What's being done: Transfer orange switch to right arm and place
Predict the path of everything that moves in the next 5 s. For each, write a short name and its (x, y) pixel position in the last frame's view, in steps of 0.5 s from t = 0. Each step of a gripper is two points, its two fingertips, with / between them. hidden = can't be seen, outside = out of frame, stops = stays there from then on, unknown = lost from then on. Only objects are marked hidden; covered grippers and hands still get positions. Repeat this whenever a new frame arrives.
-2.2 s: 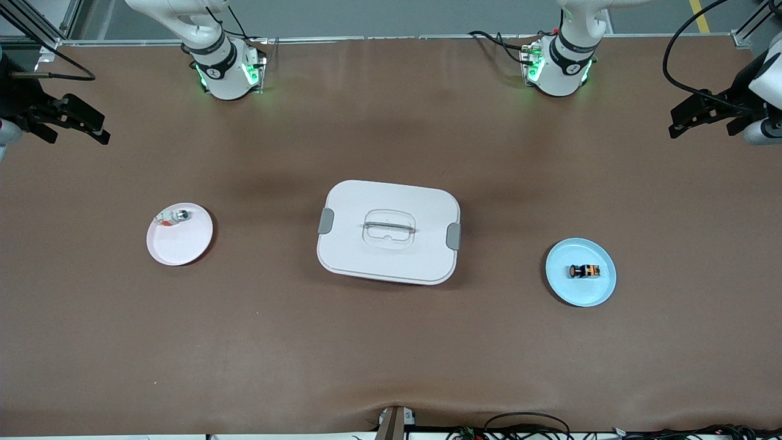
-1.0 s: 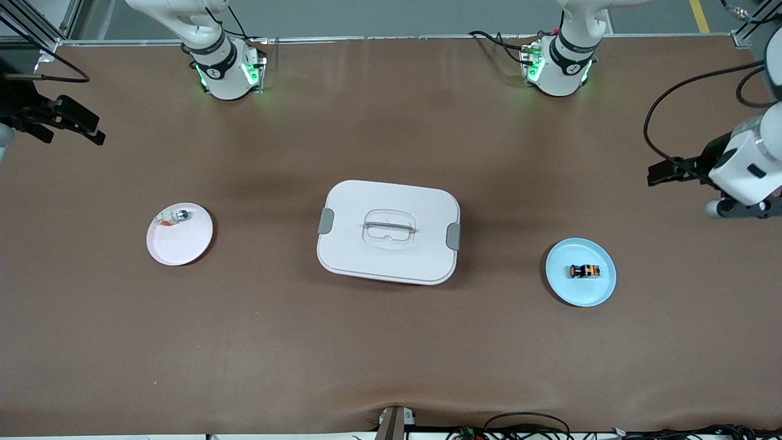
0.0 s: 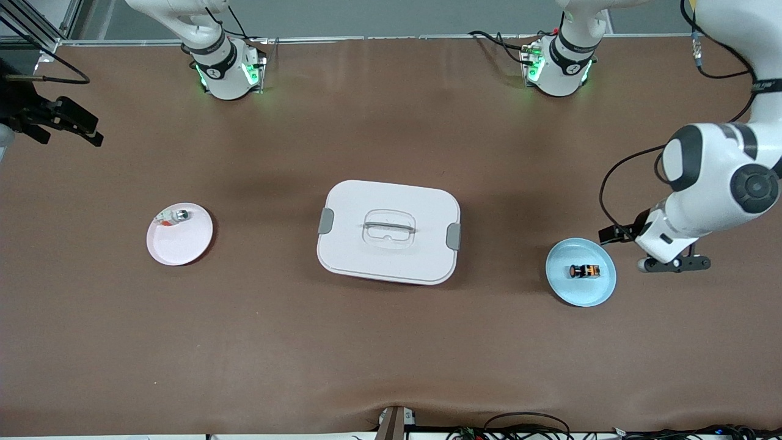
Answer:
orange and black switch: (585, 271) (585, 271) (585, 271) (585, 271) (585, 271) (587, 268) (574, 251) (519, 225) (448, 197) (377, 170) (361, 170)
robot's left gripper: (604, 241)/(641, 239) (583, 260)/(617, 259) (574, 269)/(606, 269) (570, 271)/(601, 271) (572, 272)/(595, 272) (576, 274)/(601, 274) (569, 254)/(596, 252) (507, 232)/(533, 223) (433, 201)/(455, 183) (374, 178)/(392, 155) (332, 159)/(347, 136)

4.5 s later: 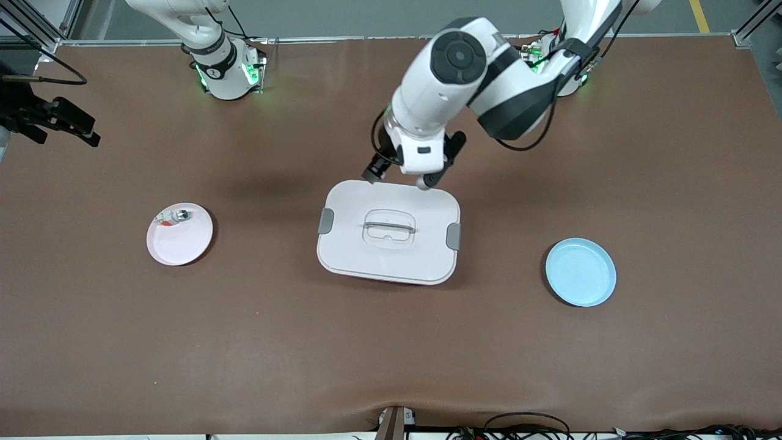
orange and black switch: (374, 169) (360, 170) (347, 172) (337, 175) (339, 183) (338, 187) (336, 188) stops
robot's left gripper: (371, 176)/(389, 154) (331, 159)/(347, 135) (334, 168)/(345, 142) (330, 184)/(337, 157) (333, 193)/(339, 165) (332, 198)/(338, 170) (331, 205)/(336, 177) (328, 203)/(333, 175) stops
robot's right gripper: (47, 139)/(96, 142) (50, 148)/(98, 151) (75, 176)/(118, 178) (70, 178)/(113, 180) (140, 192)/(172, 189) (218, 197)/(242, 193) (280, 199)/(300, 192) (306, 192)/(324, 182) (321, 184)/(341, 173) (327, 185)/(342, 176) (332, 184)/(341, 178)

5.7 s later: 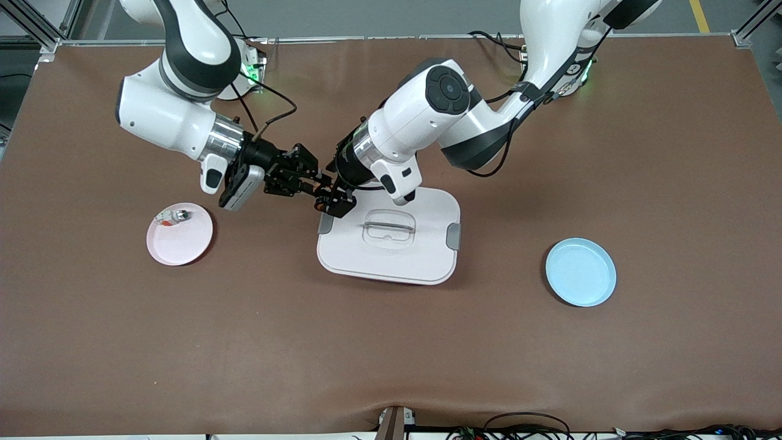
orange and black switch: (328, 197) (302, 209) (264, 214) (222, 219) (197, 227) (173, 235) (174, 238) (179, 240) stops
robot's left gripper: (323, 208)/(328, 172) (352, 225)/(359, 186) (463, 257)/(481, 221) (592, 261)/(621, 232) (658, 237)/(699, 216) (680, 208)/(731, 197) (676, 169)/(730, 160) (673, 153)/(728, 148) (669, 153)/(723, 148) (663, 156)/(717, 152) (655, 161)/(709, 158)
robot's right gripper: (322, 192)/(332, 182) (306, 205)/(316, 194) (251, 214)/(261, 200) (199, 221)/(206, 206) (181, 226)/(186, 212) (157, 240)/(161, 227) (162, 245)/(166, 232) (168, 246)/(172, 233) (169, 250)/(174, 232) (161, 251)/(172, 220) (145, 235)/(162, 205)

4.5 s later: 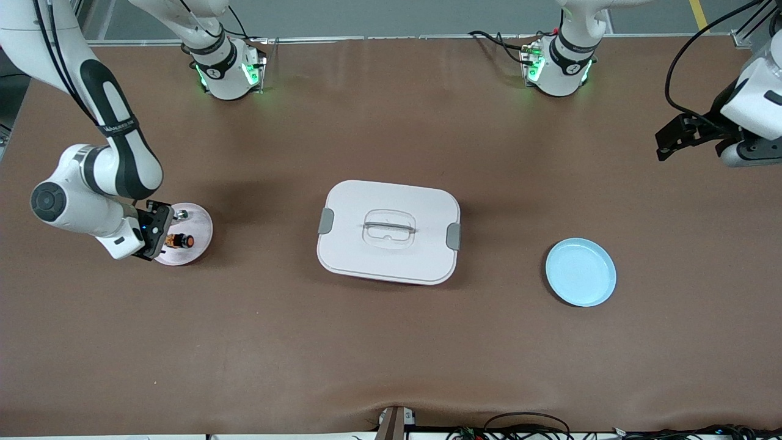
robot's right gripper: (161, 250)/(172, 219) (144, 234)/(161, 204) (121, 204)/(146, 177) (86, 189)/(119, 167) (83, 180)/(123, 169) (75, 171)/(119, 174) (31, 169)/(80, 173) (24, 166)/(76, 167) (33, 150)/(83, 147) stops

